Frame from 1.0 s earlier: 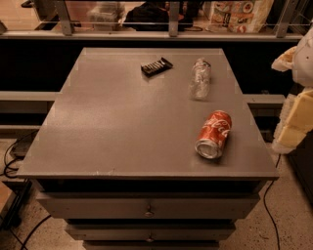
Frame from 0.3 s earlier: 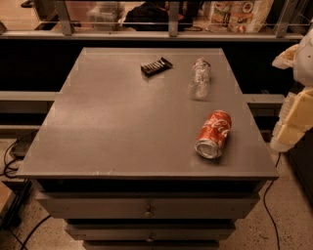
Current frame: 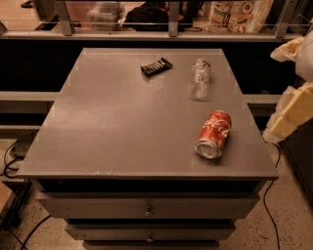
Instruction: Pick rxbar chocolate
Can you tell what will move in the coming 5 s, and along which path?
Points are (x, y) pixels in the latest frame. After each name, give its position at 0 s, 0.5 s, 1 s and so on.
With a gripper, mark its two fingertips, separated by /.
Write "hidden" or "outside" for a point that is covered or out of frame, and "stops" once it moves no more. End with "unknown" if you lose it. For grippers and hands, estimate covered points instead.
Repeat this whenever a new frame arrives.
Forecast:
robot gripper: (268, 138)/(272, 56) (240, 121)/(248, 45) (218, 108)/(231, 39) (198, 98)/(216, 35) (179, 87)/(201, 32) (157, 72)/(181, 26) (150, 72)/(175, 29) (144, 72)/(169, 34) (141, 70)/(164, 39) (139, 69)/(161, 42) (139, 70)/(159, 45)

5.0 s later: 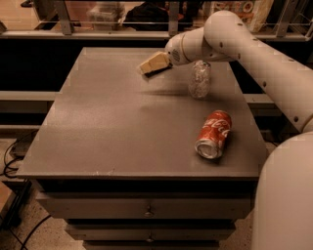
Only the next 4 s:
black chocolate RXBAR: (156, 67) (156, 67) (156, 67) (156, 67) (156, 67) (156, 66) (152, 61) hidden hidden
robot gripper: (139, 70)/(159, 45) (138, 73)/(157, 49) (135, 74)/(154, 52) (136, 78)/(152, 57) (139, 75)/(150, 60) (142, 70)/(148, 63) (139, 64)/(143, 59) (135, 52)/(139, 47) (131, 31)/(135, 26)

